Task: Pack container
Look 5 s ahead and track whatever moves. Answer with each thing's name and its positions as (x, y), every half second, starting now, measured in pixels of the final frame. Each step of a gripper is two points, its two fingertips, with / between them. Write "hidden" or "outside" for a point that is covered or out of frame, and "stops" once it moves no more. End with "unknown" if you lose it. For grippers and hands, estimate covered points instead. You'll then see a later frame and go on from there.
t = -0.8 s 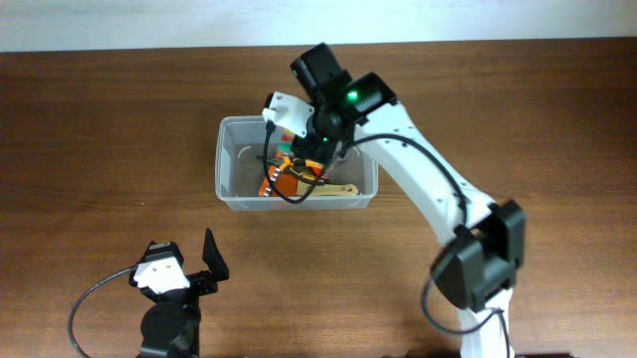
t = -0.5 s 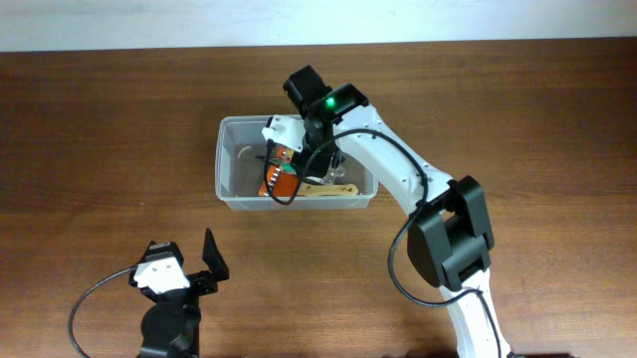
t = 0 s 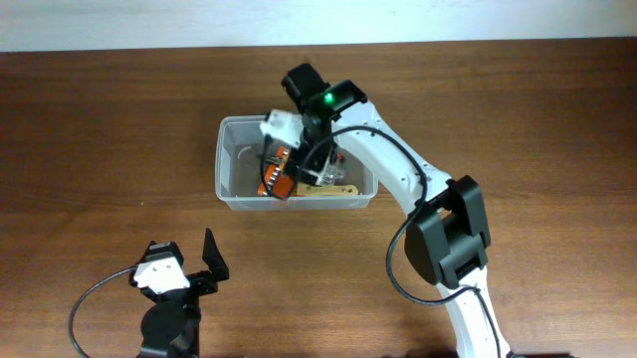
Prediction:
robot's right gripper: (293, 178)/(308, 139) (392, 40)/(442, 31) (424, 33)/(476, 30) (426, 32)/(478, 30) outside outside (509, 201)/(580, 204) (478, 208)/(536, 213) (461, 214)/(513, 217) (457, 217)/(509, 219) (457, 217)/(508, 219)

